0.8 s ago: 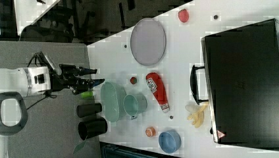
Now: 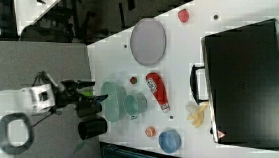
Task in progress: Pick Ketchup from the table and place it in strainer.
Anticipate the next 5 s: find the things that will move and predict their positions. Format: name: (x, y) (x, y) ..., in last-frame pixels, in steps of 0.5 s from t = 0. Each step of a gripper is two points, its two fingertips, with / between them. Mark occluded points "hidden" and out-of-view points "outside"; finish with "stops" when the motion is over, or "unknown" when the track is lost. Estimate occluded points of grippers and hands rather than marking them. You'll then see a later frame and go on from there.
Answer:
red ketchup bottle: (158, 91) (158, 91) (158, 91) (157, 90) (157, 89) (150, 88) (131, 88) (113, 94) (104, 100) (106, 101) (107, 103)
black robot gripper: (95, 83)/(108, 96) (118, 83)/(127, 92) (142, 83)/(146, 87) (153, 85)/(156, 87) (157, 87)/(160, 89) (153, 88)/(156, 90) (134, 88)/(137, 89) (116, 94)/(119, 96) (107, 102)/(110, 103) (108, 104)/(111, 106) (109, 106)/(111, 108)

